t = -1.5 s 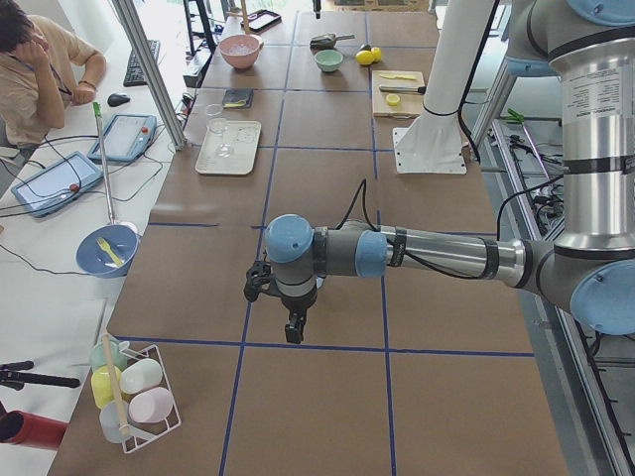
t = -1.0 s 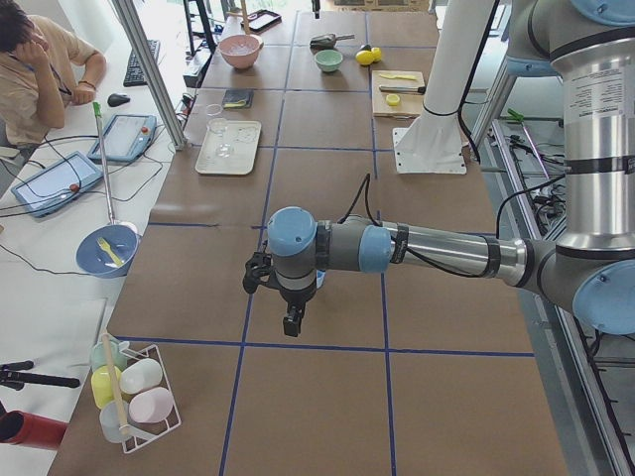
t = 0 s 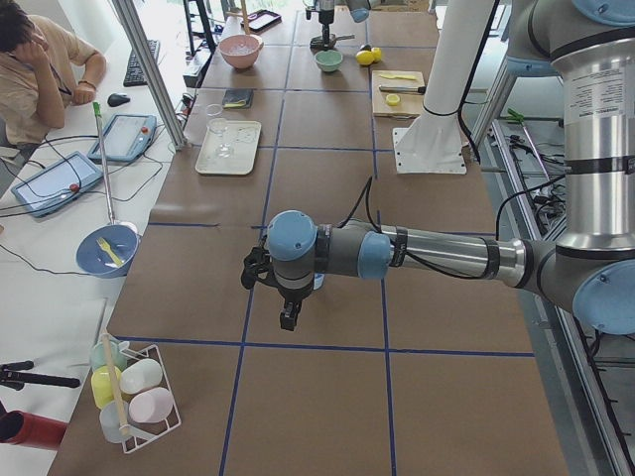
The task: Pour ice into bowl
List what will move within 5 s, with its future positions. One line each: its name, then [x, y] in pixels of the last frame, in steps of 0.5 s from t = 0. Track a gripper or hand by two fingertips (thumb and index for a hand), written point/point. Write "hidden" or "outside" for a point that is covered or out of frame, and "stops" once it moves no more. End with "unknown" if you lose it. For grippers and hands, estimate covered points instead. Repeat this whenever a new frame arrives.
green bowl: [328, 60] [328, 61] [328, 63] [326, 91] [324, 117] [322, 136] [319, 155] [319, 162] stops
robot's left gripper: [292, 323]/[303, 289] [290, 319]/[302, 286] [288, 318]/[301, 284] [283, 314]/[297, 281] [281, 305]/[297, 273] [279, 296]/[296, 266] [280, 286]/[300, 258] [277, 279]/[297, 252] [291, 270]/[303, 243] [310, 270]/[317, 242] [320, 279]/[323, 251]
robot's right gripper: [326, 51]/[325, 44] [329, 59]/[328, 52] [329, 61]/[329, 59] [323, 73]/[323, 73] [329, 119]/[330, 118] [328, 148]/[328, 148] [325, 156]/[325, 155] [314, 134]/[321, 131] [311, 111]/[321, 108] [313, 108]/[322, 106] [311, 104]/[321, 103]

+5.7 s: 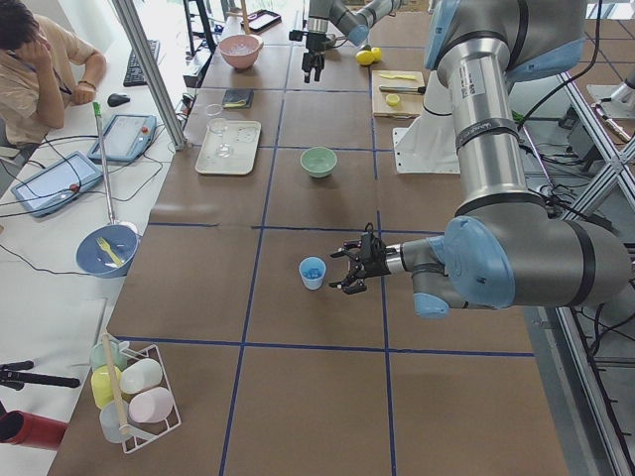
light blue cup: [313, 274] [313, 274] [313, 274] [311, 273] [309, 272] [308, 273] [303, 262] [299, 231] [303, 196] [307, 160] [308, 158]
robot's left gripper: [329, 284]/[331, 257] [328, 285]/[329, 260] [326, 292]/[328, 267] [320, 296]/[320, 271] [310, 285]/[311, 262] [302, 290]/[303, 267] [299, 289]/[299, 271] [286, 232]/[290, 219] [286, 170]/[294, 164] [296, 157]/[304, 158] [299, 155]/[307, 164]

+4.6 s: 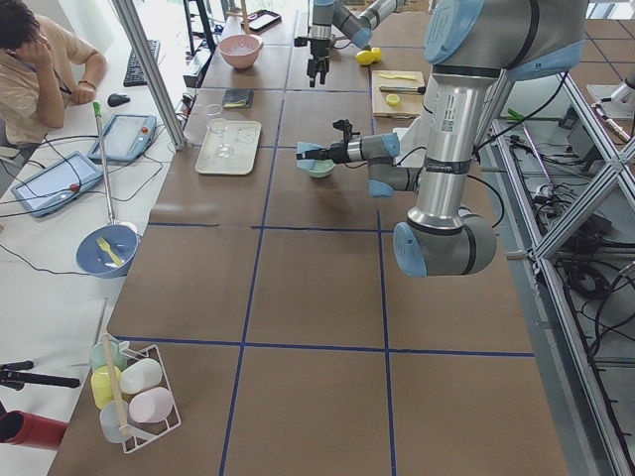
light blue cup: [308, 156] [309, 159] [310, 162] [313, 159] [316, 157] [316, 153] [317, 162] [317, 188] [317, 216] [312, 235] [306, 250]
robot's left gripper: [297, 157]/[305, 158] [299, 155]/[307, 165] [301, 154]/[306, 169] [306, 151]/[309, 169] [309, 147]/[312, 165] [310, 137]/[312, 155] [309, 156]/[314, 168] [308, 201]/[314, 197] [310, 232]/[312, 218] [307, 247]/[307, 231] [298, 267]/[297, 251]

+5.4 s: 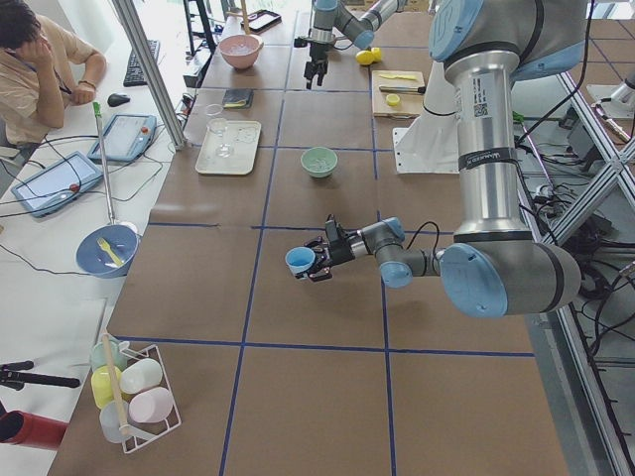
robot's left gripper: [294, 277]/[292, 260] [293, 284]/[291, 266] [292, 284]/[289, 267] [295, 289]/[291, 265] [295, 285]/[292, 261] [301, 280]/[299, 256] [306, 278]/[305, 255] [319, 275]/[322, 253] [326, 277]/[337, 257] [320, 282]/[336, 261] [302, 297]/[318, 271]
robot's right gripper: [309, 90]/[319, 87] [309, 89]/[319, 86] [309, 88]/[319, 86] [309, 88]/[319, 86] [309, 88]/[319, 85] [310, 88]/[319, 85] [310, 88]/[319, 86] [310, 89]/[320, 86] [312, 91]/[321, 88] [316, 105]/[326, 101] [313, 126]/[323, 120]

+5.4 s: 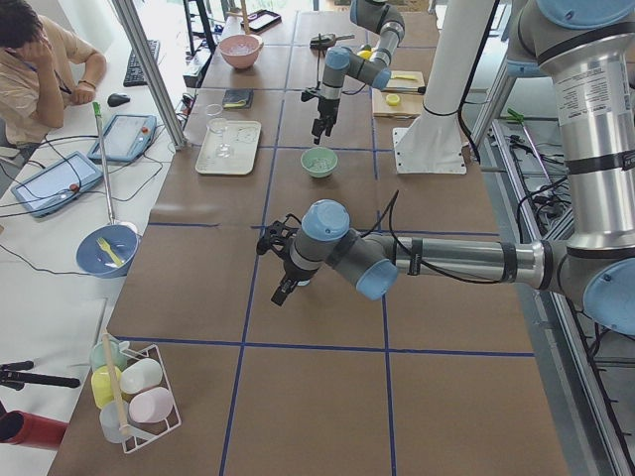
green bowl: [319, 162] [319, 161] [319, 151] [321, 122] [323, 93] [325, 77] [328, 72] [330, 67] stops
robot's left gripper: [279, 299]/[297, 274] [275, 297]/[294, 271] [275, 297]/[294, 271] [277, 302]/[296, 276] [277, 303]/[296, 277] [278, 303]/[296, 277] [278, 303]/[296, 277] [278, 303]/[296, 277] [281, 306]/[299, 279] [284, 311]/[301, 284] [298, 327]/[309, 295]
robot's right gripper: [316, 143]/[327, 136] [322, 158]/[329, 151] [323, 157]/[324, 156] [322, 130]/[322, 130] [325, 96]/[326, 96] [328, 67]/[328, 67] [331, 64]/[331, 64] [331, 65]/[332, 65] [329, 61]/[330, 59] [319, 35]/[323, 34] [321, 27]/[320, 22]

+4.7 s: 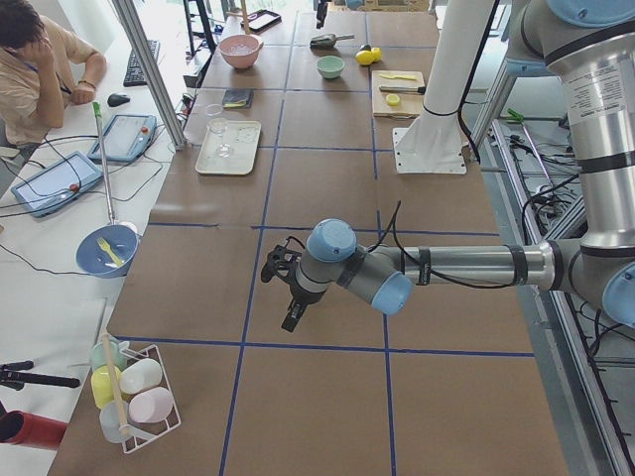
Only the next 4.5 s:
hand on the left: [30, 42]/[44, 27] [30, 42]/[43, 27] [30, 42]/[43, 27] [30, 42]/[43, 27] [30, 42]/[43, 28] [29, 42]/[41, 29] [27, 42]/[39, 30] [26, 42]/[37, 32] stops
robot's left gripper: [287, 323]/[303, 294] [303, 325]/[313, 292] [307, 330]/[316, 297] [312, 334]/[321, 301] [309, 329]/[319, 296] [299, 328]/[313, 296] [295, 324]/[310, 293] [303, 338]/[315, 305] [310, 343]/[318, 309] [310, 341]/[318, 307]
robot's right gripper: [319, 30]/[322, 29] [324, 22]/[321, 16] [330, 4]/outside stops

